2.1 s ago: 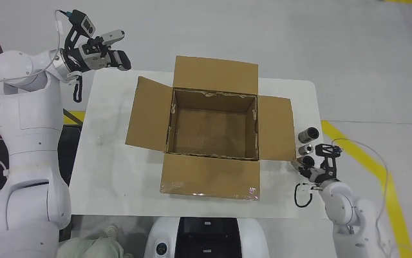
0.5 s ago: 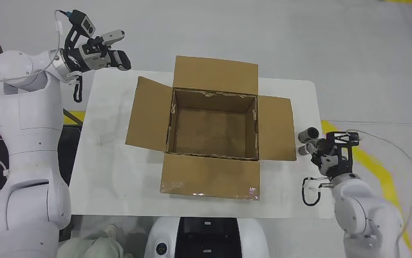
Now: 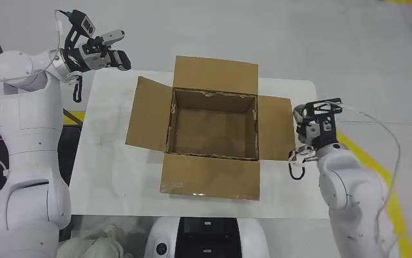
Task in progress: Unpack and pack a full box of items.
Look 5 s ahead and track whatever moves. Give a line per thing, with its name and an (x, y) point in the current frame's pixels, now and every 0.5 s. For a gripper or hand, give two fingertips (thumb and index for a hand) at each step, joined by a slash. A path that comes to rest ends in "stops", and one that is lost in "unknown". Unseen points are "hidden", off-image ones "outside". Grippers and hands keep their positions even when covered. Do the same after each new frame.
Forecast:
dark metal sleeve: (306, 113) (253, 102) (216, 112) (203, 117) (196, 122) (194, 125) stops
robot's right gripper: (296, 111)/(314, 109) (244, 99)/(260, 91) (209, 113)/(221, 104) (196, 120)/(206, 112) (189, 126)/(198, 118) (187, 130)/(199, 119) (184, 126)/(204, 109) (192, 122)/(216, 104) (231, 119)/(260, 106) (277, 123)/(312, 118) (307, 133)/(339, 135)

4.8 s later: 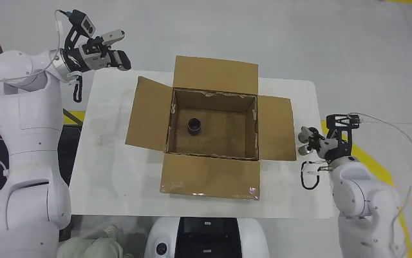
small silver metal cylinder: (306, 150) (306, 150) (306, 150) (306, 150) (306, 150) (305, 149) (311, 145) (317, 139) (298, 123) (255, 114) (221, 116)
robot's right gripper: (300, 128)/(333, 128) (308, 138)/(339, 142) (301, 145)/(328, 149) (294, 147)/(318, 151) (297, 147)/(316, 150) (300, 146)/(308, 148) (302, 146)/(310, 147) (315, 136)/(325, 136) (295, 120)/(306, 119) (247, 111)/(256, 106) (215, 118)/(223, 112)

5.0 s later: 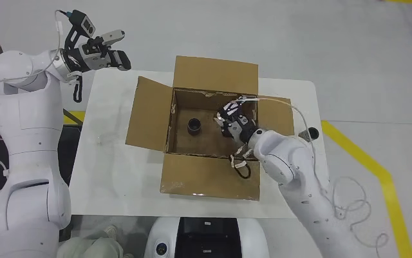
small silver metal cylinder: (221, 116) (216, 121) (212, 125) (211, 127) stops
robot's right gripper: (215, 118)/(223, 112) (210, 122)/(216, 118) (206, 127)/(212, 122) (203, 130)/(213, 122) (202, 127)/(214, 117) (206, 120)/(219, 109) (242, 118)/(259, 110) (286, 117)/(304, 114) (307, 127)/(325, 127) (302, 133)/(332, 136) (297, 132)/(326, 135)

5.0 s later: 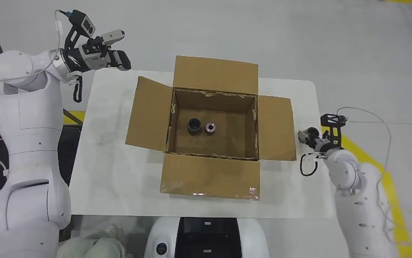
dark metal sleeve: (308, 135) (308, 134) (308, 129) (308, 117) (308, 106) (278, 110) (249, 114) (233, 119) (229, 123) (228, 125) (227, 128)
robot's right gripper: (297, 132)/(326, 135) (296, 130)/(323, 134) (302, 129)/(314, 131) (306, 120)/(320, 121) (300, 102)/(316, 100) (252, 103)/(268, 95) (230, 115)/(244, 107) (222, 119)/(234, 112) (219, 124)/(230, 117) (220, 126)/(231, 120) (216, 128)/(231, 118)

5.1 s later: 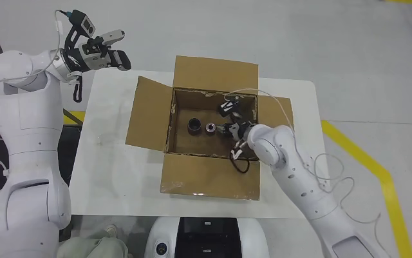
robot's right gripper: (215, 128)/(232, 117) (209, 126)/(228, 113) (213, 130)/(228, 119) (258, 126)/(270, 119) (292, 120)/(298, 120) (298, 119)/(303, 125) (292, 120)/(294, 126) (285, 119)/(285, 118) (267, 120)/(268, 110) (235, 125)/(241, 114) (218, 134)/(229, 124)

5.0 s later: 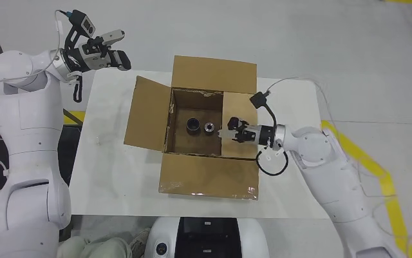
robot's left gripper: (133, 59)/(121, 32) (133, 59)/(121, 32) (133, 59)/(121, 32) (133, 59)/(121, 32) (134, 70)/(129, 48) (141, 84)/(136, 61) (153, 79)/(142, 52) (176, 77)/(171, 51) (193, 90)/(199, 72) (196, 96)/(208, 85) (196, 99)/(210, 91)
robot's right gripper: (218, 134)/(229, 124) (243, 121)/(250, 112) (283, 115)/(286, 113) stops

